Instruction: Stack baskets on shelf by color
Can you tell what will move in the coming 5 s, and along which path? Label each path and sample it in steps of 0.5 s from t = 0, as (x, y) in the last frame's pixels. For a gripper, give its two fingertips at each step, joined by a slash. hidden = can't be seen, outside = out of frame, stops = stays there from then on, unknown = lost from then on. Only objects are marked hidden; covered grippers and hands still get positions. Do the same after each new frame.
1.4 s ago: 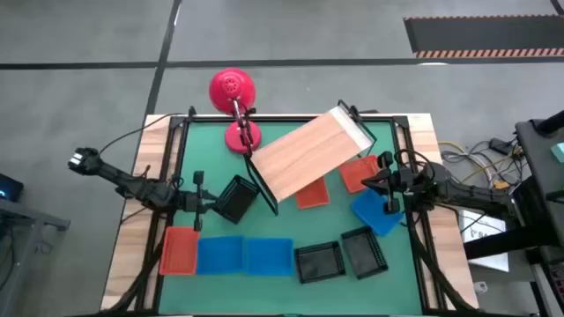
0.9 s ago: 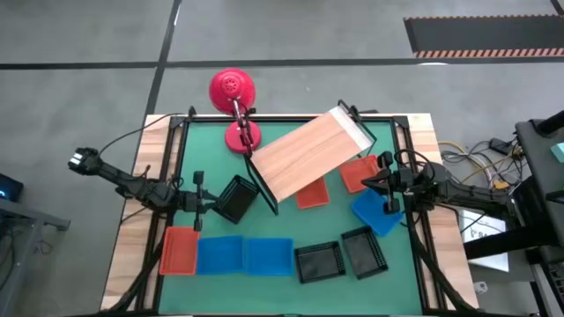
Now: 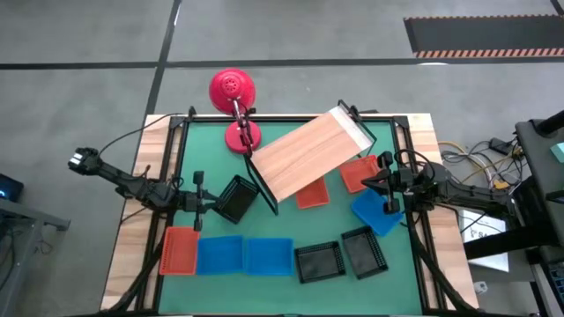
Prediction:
robot's left gripper: (226, 201)/(226, 202) (226, 201)/(226, 202) (226, 201)/(226, 201) (223, 194)/(223, 194) (211, 183)/(211, 183) (215, 182)/(215, 182) (247, 210)/(247, 211) (272, 264)/(272, 264) (285, 281)/(285, 281) (277, 276)/(277, 276) (274, 272)/(274, 276)
robot's right gripper: (358, 183)/(358, 183) (358, 183)/(358, 183) (358, 183)/(358, 183) (358, 183)/(358, 182) (358, 180)/(358, 180) (360, 179)/(360, 179) (360, 179)/(360, 179) (367, 177)/(367, 177) (372, 180)/(372, 180) stops

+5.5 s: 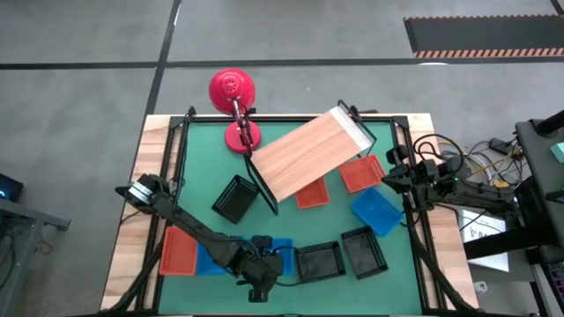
blue plastic basket: (270, 256) (270, 256) (271, 258) (276, 269) (294, 251) (304, 177) (301, 171) (298, 165) (296, 160) stops
black plastic basket: (320, 262) (320, 262) (322, 265) (331, 276) stops
robot's left gripper: (273, 265)/(272, 277) (273, 264)/(272, 276) (272, 269)/(272, 272) (273, 283)/(273, 283) (284, 263)/(284, 263) (294, 191)/(294, 191) (291, 176)/(291, 177) (291, 169)/(288, 173) (291, 178)/(290, 184) (291, 238)/(291, 240) (262, 228)/(262, 230)
robot's right gripper: (373, 179)/(373, 179) (373, 179)/(373, 179) (373, 179)/(373, 179) (373, 179)/(373, 179) (373, 179)/(373, 179) (373, 179)/(373, 179) (373, 179)/(373, 179) (373, 179)/(373, 179) (363, 176)/(363, 176) (342, 179)/(342, 179) (337, 190)/(337, 190)

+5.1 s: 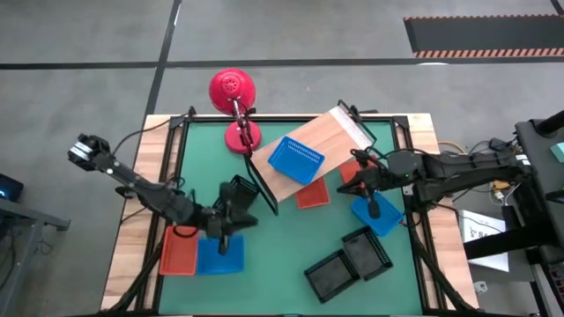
blue plastic basket: (296, 160) (294, 160) (291, 159) (289, 159) (287, 159) (285, 160) (282, 162) stops
robot's left gripper: (257, 219)/(257, 221) (236, 196)/(236, 197) (228, 188)/(229, 189) stops
robot's right gripper: (336, 190)/(336, 190) (326, 181)/(326, 181) (307, 181)/(307, 181) (302, 179)/(302, 179) (317, 138)/(317, 138) (302, 152)/(302, 151) (293, 154)/(293, 154) (302, 150)/(302, 150) (305, 189)/(305, 189) (300, 177)/(300, 177) (306, 185)/(306, 185)

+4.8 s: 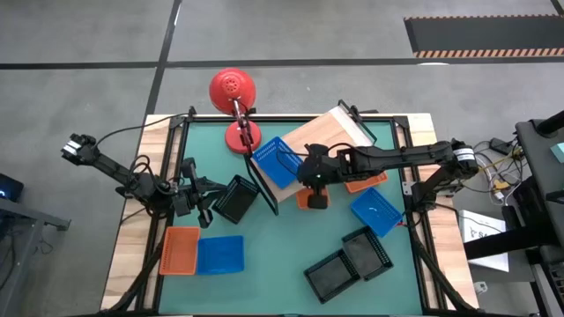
red plastic basket: (310, 186) (310, 186) (310, 186) (310, 186) (310, 186) (310, 186) (310, 194) (312, 211) (323, 235) (330, 193) (330, 156)
robot's right gripper: (301, 179)/(301, 179) (314, 204)/(314, 204) (317, 218)/(317, 218) (314, 218)/(314, 218) (311, 212)/(313, 203) (312, 209)/(313, 200) (314, 211)/(314, 209) (320, 230)/(320, 230) (342, 257)/(342, 257) (345, 209)/(345, 209) (340, 177)/(340, 177)

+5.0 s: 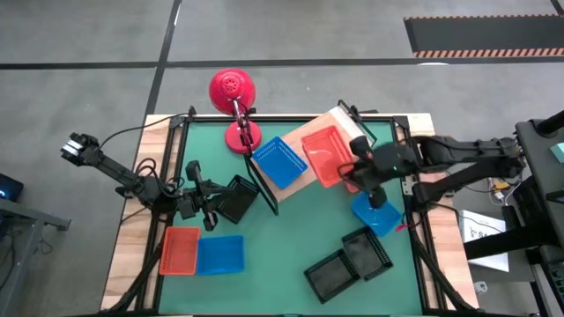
red plastic basket: (330, 156) (327, 135) (321, 142) (314, 149) (312, 147) stops
robot's left gripper: (234, 191)/(234, 192) (234, 190)/(234, 192) (234, 190)/(234, 192) (234, 190)/(234, 192) (234, 190)/(234, 192) (234, 190)/(234, 192) (234, 190)/(234, 192) (234, 190)/(234, 192) (234, 190)/(234, 192) (241, 200)/(241, 202) (251, 207)/(251, 209)
robot's right gripper: (340, 177)/(340, 177) (338, 154)/(338, 154) (327, 155)/(327, 155) (326, 163)/(326, 163) (326, 159)/(326, 159) (323, 161)/(323, 161) (324, 162)/(323, 161) (327, 162)/(324, 156) (326, 179)/(324, 173) (336, 225)/(335, 223) (336, 238)/(336, 237)

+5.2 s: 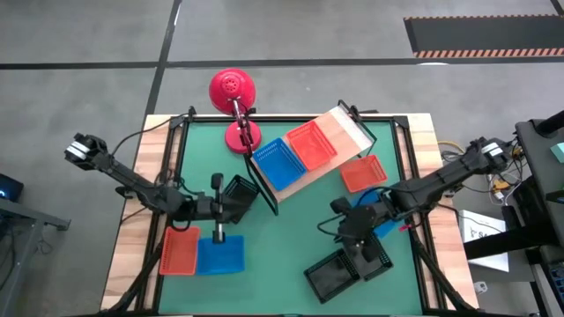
black plastic basket: (331, 276) (331, 276) (331, 276) (331, 275) (329, 274) (324, 272) (320, 276) (327, 249) (324, 196) (333, 158) (339, 132)
robot's right gripper: (335, 243)/(335, 243) (343, 261)/(342, 261) (334, 289)/(334, 289) (316, 300)/(317, 292) (310, 294)/(315, 284) (310, 287)/(311, 286) (325, 301)/(325, 301) (339, 273)/(339, 273) (338, 220)/(338, 220) (346, 176)/(346, 176) (348, 153)/(348, 153)

